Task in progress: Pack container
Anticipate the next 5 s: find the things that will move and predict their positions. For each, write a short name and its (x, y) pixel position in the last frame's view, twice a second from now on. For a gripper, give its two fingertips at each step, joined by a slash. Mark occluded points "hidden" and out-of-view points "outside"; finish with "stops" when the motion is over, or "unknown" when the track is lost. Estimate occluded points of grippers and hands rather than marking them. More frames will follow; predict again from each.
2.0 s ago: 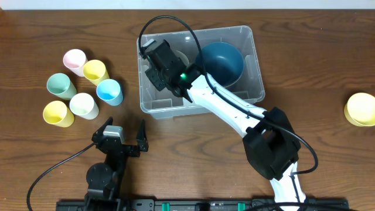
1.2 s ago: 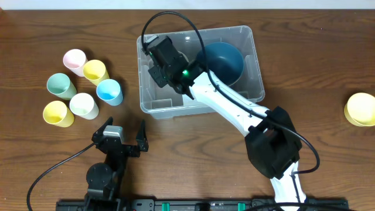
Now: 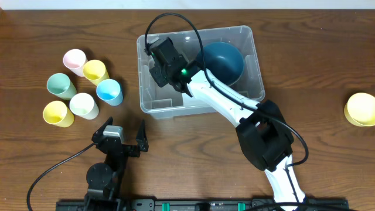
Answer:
small yellow bowl: (361, 110) (361, 110) (361, 110) (361, 110) (361, 110) (361, 110) (361, 110) (361, 110) (360, 112) (347, 103) (303, 55)
robot's right gripper: (160, 67)/(160, 67) (156, 62)/(156, 62) (158, 71)/(158, 71) (161, 65)/(163, 63) (243, 38)/(270, 39) (343, 71)/(364, 88) (346, 106)/(361, 123) (345, 96)/(359, 106) (342, 103)/(348, 108) (342, 102)/(342, 102) (292, 48)/(292, 48)

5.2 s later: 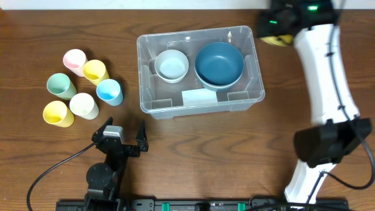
small yellow bowl: (278, 28) (175, 30) (172, 48) (171, 58) (171, 62) stops
robot's left gripper: (113, 118)/(143, 121) (113, 118)/(143, 121) (113, 118)/(143, 121) (113, 118)/(143, 121) (113, 118)/(143, 121) (113, 118)/(143, 121) (113, 118)/(143, 121) (111, 117)/(142, 120) (130, 120)/(157, 128) (139, 125)/(163, 130) (141, 108)/(165, 112)
robot's right gripper: (256, 25)/(256, 25) (157, 48)/(157, 48) (157, 65)/(157, 65) (149, 73)/(166, 61) (154, 80)/(173, 67) (174, 77)/(191, 69) (256, 43)/(285, 48) (295, 37)/(326, 52) stops

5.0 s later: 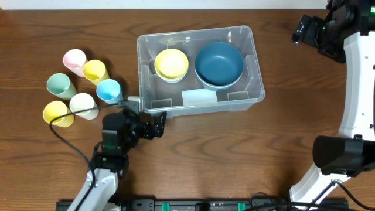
robot's left gripper: (141, 108)/(165, 112) (142, 100)/(166, 106) (147, 107)/(171, 114) (144, 114)/(168, 122) (112, 103)/(146, 108) (119, 104)/(151, 108) (102, 94)/(131, 83) (98, 89)/(124, 75) (107, 94)/(128, 83) (118, 95)/(124, 92) (115, 90)/(116, 89)

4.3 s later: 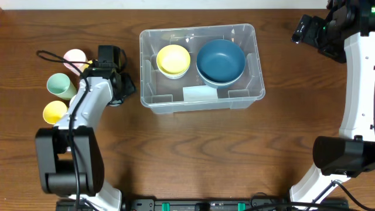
light blue cup: (110, 92) hidden hidden hidden hidden hidden (197, 89) hidden (197, 88) stops
robot's left gripper: (112, 95)/(128, 88) (120, 93)/(120, 93) (117, 80)/(118, 79) (166, 62)/(166, 62) (192, 79)/(192, 79) (202, 89)/(203, 89) (199, 88)/(211, 93) (190, 80)/(204, 85) (101, 51)/(119, 49) (93, 63)/(107, 60) (107, 78)/(112, 77)

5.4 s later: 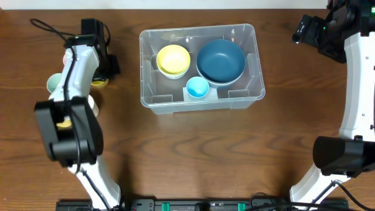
yellow cup: (96, 73) hidden hidden hidden hidden (198, 86) stops
robot's left gripper: (107, 74)/(108, 74) (150, 55)/(151, 55) (209, 90)/(209, 90) (207, 90)/(207, 90) (193, 85)/(206, 93) (130, 48)/(149, 51) (89, 57)/(101, 54) (91, 54)/(100, 52) (80, 55)/(88, 54) (76, 60)/(84, 58) (82, 65)/(89, 63)

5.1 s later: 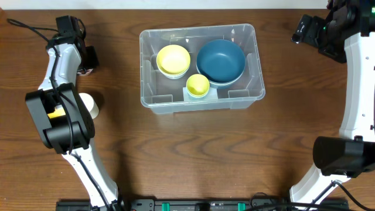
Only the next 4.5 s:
robot's left gripper: (82, 65)/(89, 63) (80, 62)/(87, 61) (76, 56)/(84, 54) (78, 57)/(86, 55) (80, 61)/(88, 60) (87, 67)/(88, 67) (123, 31)/(124, 30) (197, 68)/(197, 69) (198, 83)/(199, 83) (206, 88)/(206, 89)

